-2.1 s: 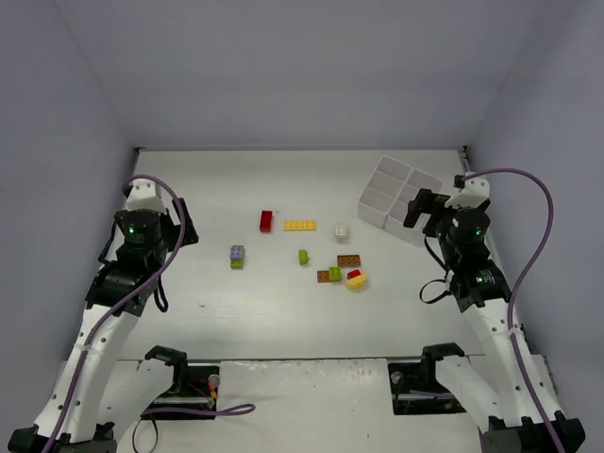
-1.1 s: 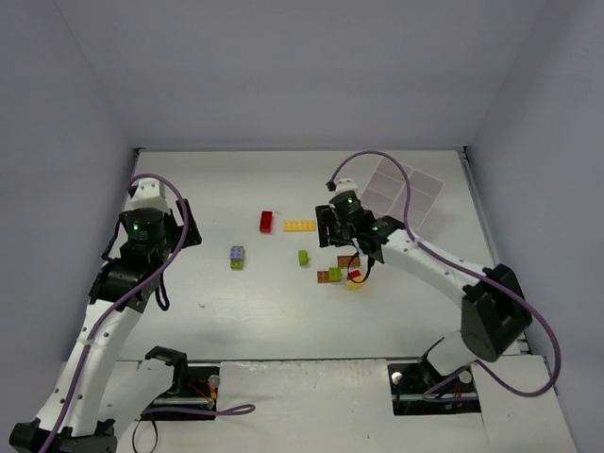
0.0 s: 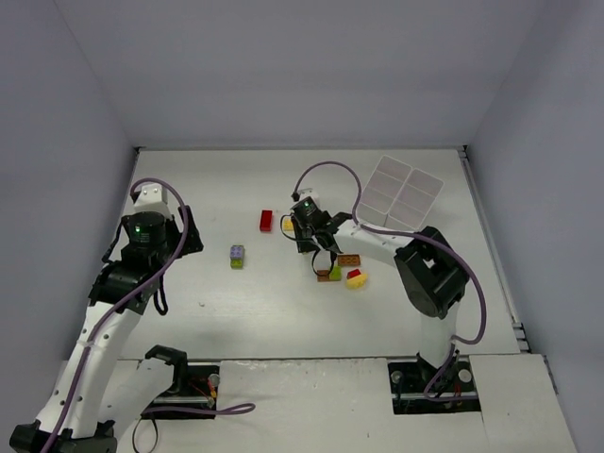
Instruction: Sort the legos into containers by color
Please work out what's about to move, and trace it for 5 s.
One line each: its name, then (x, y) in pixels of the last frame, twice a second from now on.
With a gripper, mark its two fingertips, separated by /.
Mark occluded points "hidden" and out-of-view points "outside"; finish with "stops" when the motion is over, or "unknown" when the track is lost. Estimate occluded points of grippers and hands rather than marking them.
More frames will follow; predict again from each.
robot's left gripper: (162, 238)/(196, 231) (162, 238)/(196, 231) (160, 238)/(194, 230) (160, 240)/(194, 233) (158, 240)/(193, 232) (158, 241)/(192, 233) (157, 241)/(191, 233) (165, 242)/(199, 235) (204, 249)/(234, 246) (224, 250)/(248, 249) (231, 256)/(242, 256)
robot's right gripper: (302, 245)/(309, 244) (380, 161)/(389, 162) (395, 163)/(403, 165) (394, 164)/(401, 166) (394, 166)/(401, 168) (395, 166)/(403, 168) (394, 166)/(404, 169) (370, 162)/(381, 164) (338, 213)/(353, 211) (335, 224)/(350, 223) (336, 228)/(351, 227)

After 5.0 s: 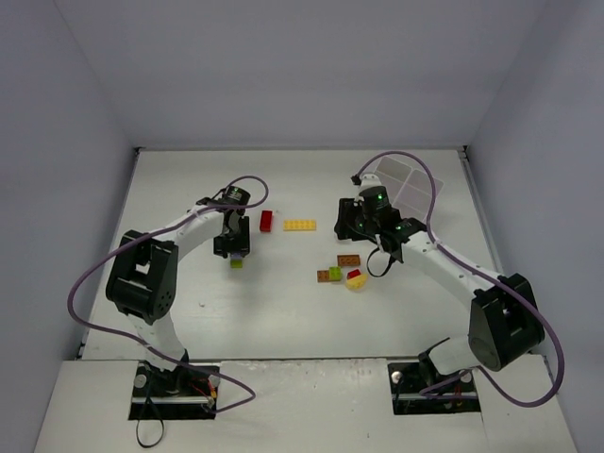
light purple brick: (237, 252) (240, 242) (251, 232) (263, 230) (265, 231) (265, 231) (265, 231) (262, 225) (258, 228) (259, 231) (261, 234)
lime green square brick: (237, 262) (241, 249) (257, 230) (271, 228) (273, 229) (273, 229) (274, 228) (289, 233) (353, 193) (387, 172) (391, 175)
robot's left gripper: (230, 256)/(244, 256) (236, 243)/(246, 243) (250, 227)/(258, 233) (262, 227)/(268, 235) (262, 226)/(268, 235) (262, 227)/(268, 236) (261, 227)/(268, 235) (260, 220)/(267, 229) (256, 226)/(263, 234) (257, 230)/(264, 237) (259, 232)/(266, 240)
robot's right gripper: (336, 228)/(351, 227) (332, 228)/(346, 226) (303, 203)/(319, 202) (276, 214)/(291, 213) (268, 221)/(281, 220) (267, 225)/(277, 224) (268, 223)/(273, 222) (288, 226)/(295, 224) (352, 186)/(359, 183) (380, 172)/(385, 167) (389, 169)/(394, 164)

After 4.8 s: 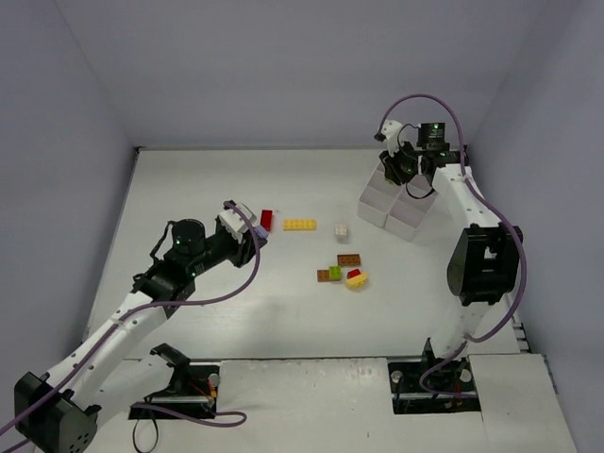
light purple brick: (261, 233) (261, 235) (261, 236) (259, 237) (261, 230) (263, 226) (264, 225) (265, 225) (275, 224) hidden hidden
robot's left gripper: (258, 232)/(265, 239) (259, 233)/(266, 241) (257, 235)/(265, 242) (256, 236)/(264, 243) (257, 226)/(264, 234) (259, 222)/(266, 231) (260, 219)/(267, 228) (262, 220)/(268, 229) (253, 209)/(275, 234) (245, 230)/(272, 242) (244, 236)/(271, 246)
robot's right gripper: (386, 176)/(391, 170) (390, 167)/(395, 161) (389, 169)/(394, 162) (385, 170)/(398, 158) (302, 189)/(316, 178) (270, 209)/(283, 201) (256, 223)/(268, 216) (258, 225)/(264, 221) (268, 224)/(273, 220) (347, 187)/(353, 182) (380, 189)/(385, 184)

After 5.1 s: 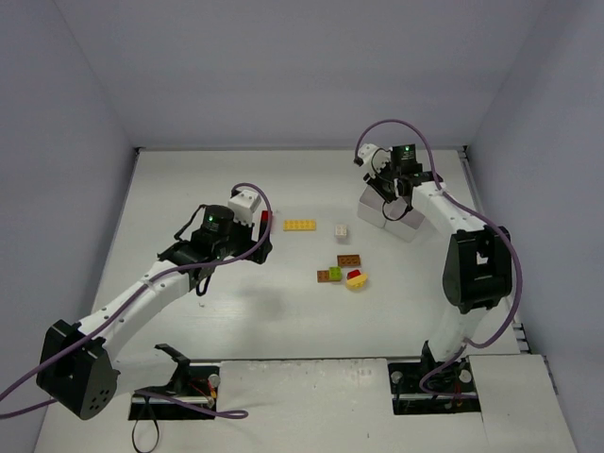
white brick: (341, 231) (341, 231) (341, 231) (341, 231) (341, 231) hidden hidden hidden (332, 222) (324, 206) (314, 194)
light purple brick: (341, 237) (341, 237) (341, 237) (341, 237) (341, 237) (340, 236) (335, 228) (333, 226) (331, 225) (320, 209) (308, 199)
robot's left gripper: (244, 236)/(271, 246) (244, 237)/(271, 247) (247, 237)/(274, 247) (247, 232)/(277, 237) (242, 236)/(273, 238) (238, 242)/(269, 243) (239, 242)/(270, 244) (241, 243)/(271, 245) (242, 244)/(272, 246) (248, 240)/(275, 245) (259, 218)/(277, 241)
robot's right gripper: (381, 192)/(386, 187) (382, 190)/(387, 184) (380, 192)/(390, 182) (350, 189)/(368, 184) (327, 229)/(344, 229) (329, 233)/(345, 233) (328, 223)/(344, 222) (327, 223)/(343, 217) (331, 228)/(342, 223) (323, 218)/(331, 213) (313, 206)/(317, 197)

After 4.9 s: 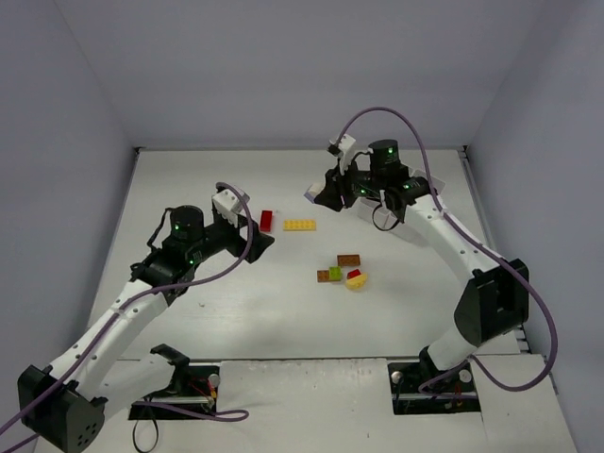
white brick: (316, 191) (308, 205) (305, 211) (303, 212) (303, 212) (334, 192) hidden hidden hidden hidden hidden
light purple brick: (311, 195) (301, 208) (298, 214) (296, 215) (295, 215) (289, 221) (281, 230) (279, 234) (278, 235) (277, 234) (278, 227)
robot's left gripper: (252, 222)/(274, 238) (275, 209)/(287, 238) (290, 209)/(297, 235) (296, 208)/(301, 228) (301, 215)/(304, 224) (294, 217)/(297, 226) (282, 228)/(286, 235) (278, 234)/(283, 241) (278, 235)/(283, 242) (278, 235)/(283, 242) (272, 223)/(278, 232)
robot's right gripper: (315, 200)/(321, 193) (309, 215)/(310, 205) (307, 222)/(306, 210) (306, 224)/(305, 212) (305, 224)/(304, 213) (329, 207)/(330, 197) (363, 196)/(371, 189) (370, 211)/(378, 204) (372, 201)/(381, 194) (369, 202)/(382, 193) (320, 188)/(340, 178)

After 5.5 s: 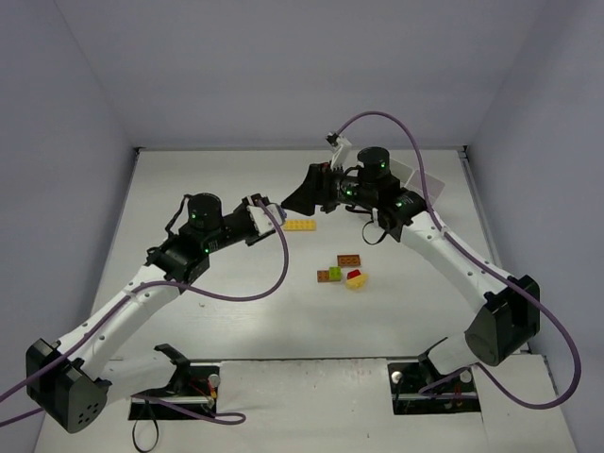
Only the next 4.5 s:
robot's left gripper: (278, 207)/(283, 218) (281, 208)/(286, 219) (282, 207)/(287, 218) (270, 205)/(292, 227) (258, 230)/(286, 239) (254, 236)/(283, 243) (254, 237)/(283, 244) (250, 237)/(279, 244) (236, 238)/(265, 241) (236, 241)/(265, 245)
robot's right gripper: (282, 205)/(297, 199) (274, 213)/(288, 207) (278, 216)/(283, 214) (304, 197)/(313, 195) (376, 185)/(387, 188) (386, 185)/(396, 188) (383, 183)/(398, 187) (347, 191)/(362, 188) (321, 218)/(334, 209) (345, 246)/(361, 240)

